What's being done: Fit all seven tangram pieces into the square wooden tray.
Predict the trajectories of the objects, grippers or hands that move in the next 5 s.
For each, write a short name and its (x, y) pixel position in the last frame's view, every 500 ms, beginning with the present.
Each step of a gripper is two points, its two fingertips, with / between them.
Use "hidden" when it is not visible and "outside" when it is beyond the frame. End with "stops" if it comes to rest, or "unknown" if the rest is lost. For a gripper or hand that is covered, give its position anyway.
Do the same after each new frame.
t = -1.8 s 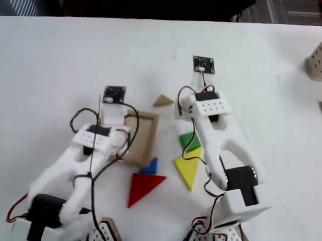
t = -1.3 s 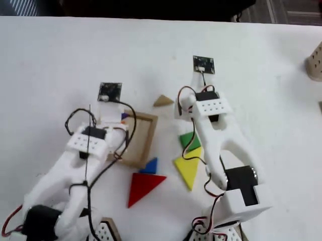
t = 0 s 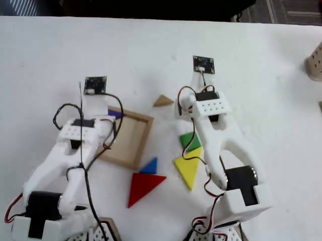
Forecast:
left gripper: (94, 130)/(99, 130) (89, 128)/(94, 129) (77, 125)/(83, 125) (74, 124)/(79, 124) stops
right gripper: (185, 115)/(202, 113) (183, 124)/(201, 120) (175, 137)/(192, 131) (177, 139)/(194, 133) (177, 133)/(194, 127) (167, 121)/(182, 111) (159, 110)/(172, 98) (153, 105)/(169, 96) (152, 107)/(167, 99) (153, 109)/(165, 99) (152, 118)/(162, 106)

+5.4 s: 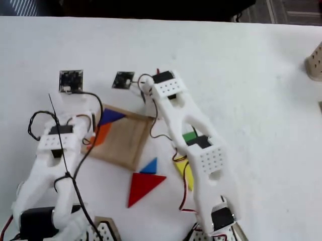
small tan triangle: hidden (159, 111) (163, 111) (157, 124) hidden hidden (124, 142) (124, 142) hidden hidden hidden
left gripper: (72, 124)/(77, 124) (72, 124)/(77, 124) (65, 122)/(70, 122) (64, 122)/(69, 122) (64, 122)/(69, 122) (64, 122)/(69, 122) (66, 124)/(71, 123) (110, 138)/(115, 140) (121, 141)/(126, 142) (110, 134)/(115, 135) (109, 133)/(114, 134)
right gripper: (152, 116)/(162, 104) (154, 112)/(166, 103) (157, 111)/(170, 107) (146, 126)/(160, 122) (126, 143)/(139, 140) (117, 149)/(132, 141) (151, 122)/(169, 117) (182, 98)/(201, 95) (182, 94)/(200, 92) stops

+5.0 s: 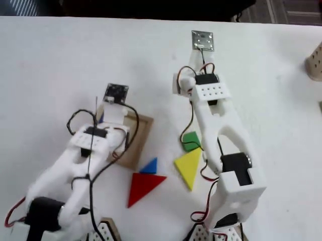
left gripper: (109, 133)/(114, 134) (101, 135)/(106, 136) (102, 133)/(107, 134) (103, 131)/(108, 132) (101, 129)/(106, 129) (83, 124)/(88, 124) (75, 122)/(80, 121) stops
right gripper: (181, 93)/(200, 91) (181, 93)/(200, 91) (181, 93)/(200, 91) (181, 93)/(200, 91) (180, 96)/(199, 93) (175, 106)/(197, 102) (175, 123)/(198, 118) (178, 138)/(201, 132) (180, 142)/(202, 135) (179, 143)/(200, 136) (177, 143)/(197, 137)

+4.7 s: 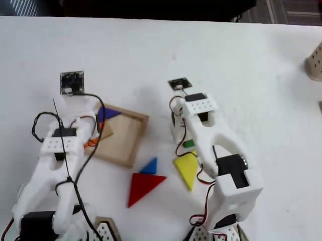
green square: (189, 139) (187, 140) hidden hidden (124, 127) hidden (126, 127) (125, 125) hidden hidden hidden
left gripper: (75, 124)/(80, 124) (72, 123)/(77, 123) (60, 123)/(65, 122) (60, 123)/(65, 122) (72, 124)/(77, 123) (107, 130)/(113, 131) (113, 127)/(118, 129) (107, 124)/(112, 126) (111, 126)/(116, 127) (115, 127)/(120, 128) (117, 127)/(122, 128)
right gripper: (178, 143)/(198, 136) (177, 144)/(196, 137) (132, 145)/(148, 134) (117, 136)/(133, 124) (140, 119)/(158, 110) (158, 105)/(177, 99) (162, 102)/(181, 96) stops

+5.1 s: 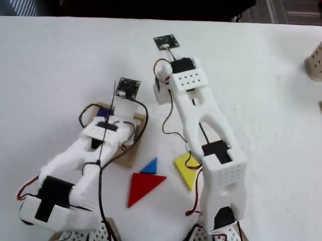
square wooden tray: (114, 134) (114, 134) (114, 134) (114, 132) (114, 132) (116, 130) (119, 128) stops
purple triangle: (106, 114) (106, 114) (106, 114) (106, 112) (106, 112) (109, 110) (113, 106) stops
orange parallelogram: hidden hidden (95, 134) hidden (95, 132) (97, 128) (101, 124) hidden hidden hidden hidden
small tan triangle: hidden hidden hidden hidden (105, 131) (108, 128) (112, 124) hidden hidden hidden hidden
green square: hidden hidden (117, 124) hidden (117, 121) (120, 119) (124, 117) stops
left gripper: (117, 127)/(122, 128) (110, 132)/(115, 133) (108, 135)/(113, 136) (109, 129)/(114, 131) (94, 137)/(99, 138) (90, 138)/(95, 139) (94, 135)/(100, 136) (102, 134)/(107, 136) (102, 133)/(107, 134) (103, 128)/(108, 129) (104, 126)/(109, 127)

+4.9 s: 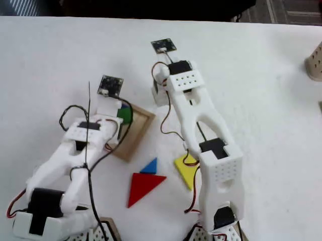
square wooden tray: (118, 127) (118, 127) (118, 127) (118, 127) (118, 127) (118, 127) (120, 128) (124, 128) (131, 126) stops
purple triangle: (112, 106) (112, 106) (112, 106) (112, 106) (112, 106) (112, 106) (113, 107) (115, 108) (117, 110) stops
orange parallelogram: hidden hidden hidden hidden (100, 123) (100, 123) (101, 125) (106, 127) (113, 130) stops
small tan triangle: hidden hidden hidden hidden (111, 123) (111, 123) (113, 123) (117, 125) (123, 125) stops
green square: (123, 116) (123, 116) (123, 116) (124, 116) (124, 116) (124, 116) (125, 117) (128, 116) (132, 114) stops
left gripper: (104, 126)/(109, 128) (103, 125)/(108, 127) (104, 124)/(109, 125) (106, 120)/(111, 121) (79, 120)/(84, 120) (71, 116)/(76, 116) (79, 121)/(84, 120) (88, 125)/(93, 125) (96, 129)/(101, 129) (89, 126)/(94, 125) (80, 120)/(85, 120)
right gripper: (160, 105)/(180, 99) (160, 105)/(180, 99) (160, 105)/(180, 99) (160, 105)/(180, 99) (165, 111)/(178, 107) (171, 117)/(181, 114) (172, 117)/(182, 115) (172, 117)/(183, 115) (172, 117)/(182, 115) (164, 131)/(175, 128) (155, 148)/(166, 144)

